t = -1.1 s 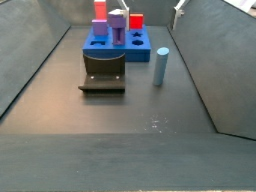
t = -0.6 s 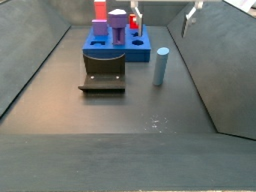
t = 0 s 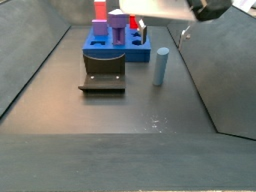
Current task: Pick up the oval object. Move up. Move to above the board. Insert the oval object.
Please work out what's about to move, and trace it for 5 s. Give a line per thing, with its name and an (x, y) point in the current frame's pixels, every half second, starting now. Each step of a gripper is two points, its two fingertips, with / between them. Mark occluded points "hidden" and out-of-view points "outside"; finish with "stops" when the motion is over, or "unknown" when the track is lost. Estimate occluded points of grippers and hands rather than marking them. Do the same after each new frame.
light blue oval peg: (161, 67) (161, 67) (161, 67) (161, 67) (162, 67) (163, 67) (170, 51) (179, 32) (188, 13) hidden hidden
gripper: (145, 43)/(177, 48) (147, 57)/(175, 63) (148, 60)/(175, 66) (156, 62)/(168, 64) (157, 61)/(169, 64) (158, 62)/(171, 65) (161, 47)/(174, 50) (174, 30)/(189, 32) (180, 2)/(195, 4) outside outside

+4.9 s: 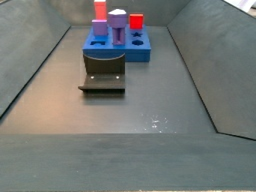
light blue oval peg: hidden hidden hidden hidden hidden hidden hidden hidden hidden (117, 8) (119, 16)
gripper: outside outside outside outside outside outside outside outside outside outside (121, 5)/(119, 7)

